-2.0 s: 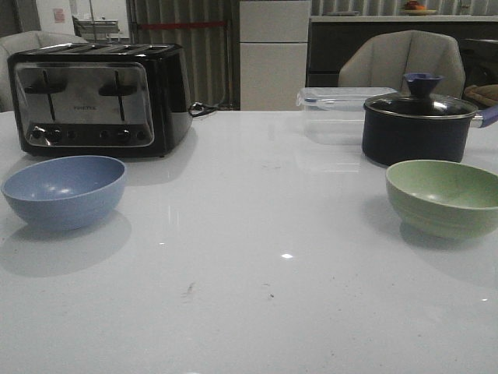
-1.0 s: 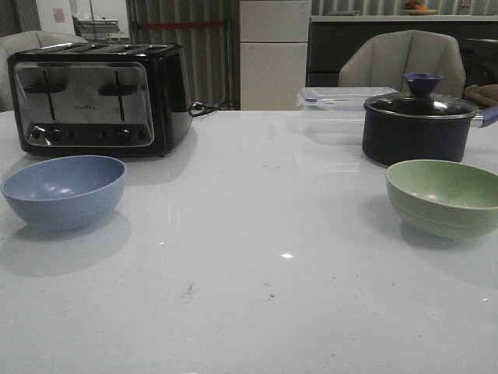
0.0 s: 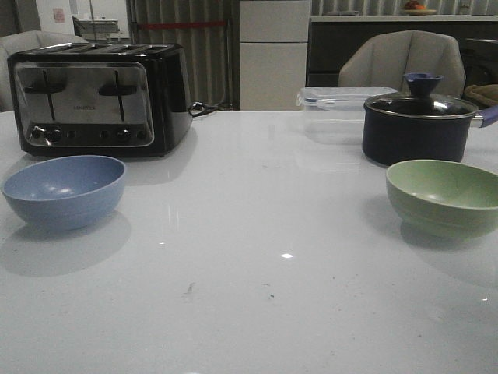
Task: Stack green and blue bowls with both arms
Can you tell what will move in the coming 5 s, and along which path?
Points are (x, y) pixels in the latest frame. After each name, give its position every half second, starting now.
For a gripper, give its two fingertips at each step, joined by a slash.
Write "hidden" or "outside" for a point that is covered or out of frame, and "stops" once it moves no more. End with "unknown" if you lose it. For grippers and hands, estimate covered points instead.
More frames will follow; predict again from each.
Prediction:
green bowl: (446, 199) (446, 199) (446, 199) (446, 199) (444, 198) (361, 191) (256, 229) (250, 241) stops
robot's right gripper: outside outside outside (486, 203)/outside (494, 207)/outside (423, 164)/(439, 164) (297, 217)/(312, 215) (276, 204)/(305, 200) (344, 78)/(376, 73) (475, 151)/outside (481, 164)/outside

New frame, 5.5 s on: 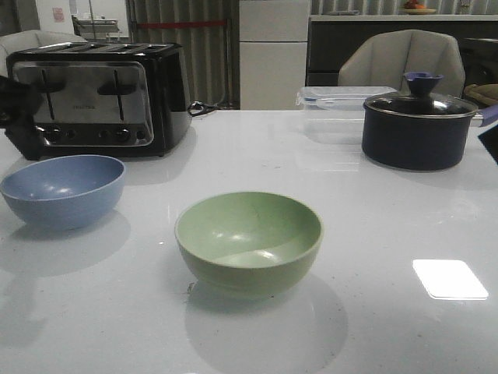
blue bowl: (64, 192) (64, 192) (55, 173) (106, 110) (229, 132) (250, 199) (249, 224) stops
robot's left gripper: outside/(35, 165) (18, 194)/(58, 197) (13, 192)/(24, 193) (58, 88)/(69, 89) (192, 122)/(202, 123) (205, 187)/(215, 189) (202, 207)/(218, 211) (160, 106)/(187, 112) outside outside outside

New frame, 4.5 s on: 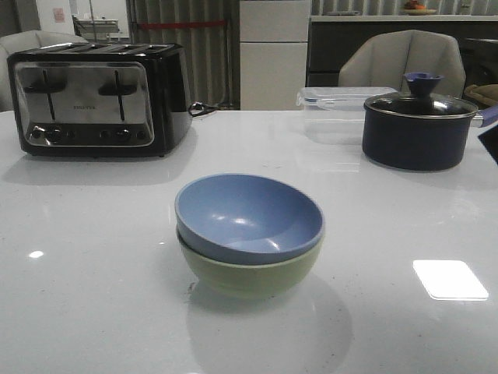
robot's right gripper: (481, 164)/outside (485, 162)/outside (491, 159)/outside (491, 159)/outside (491, 159)/outside (491, 159)/outside (491, 159)/outside (491, 159)/outside outside outside outside

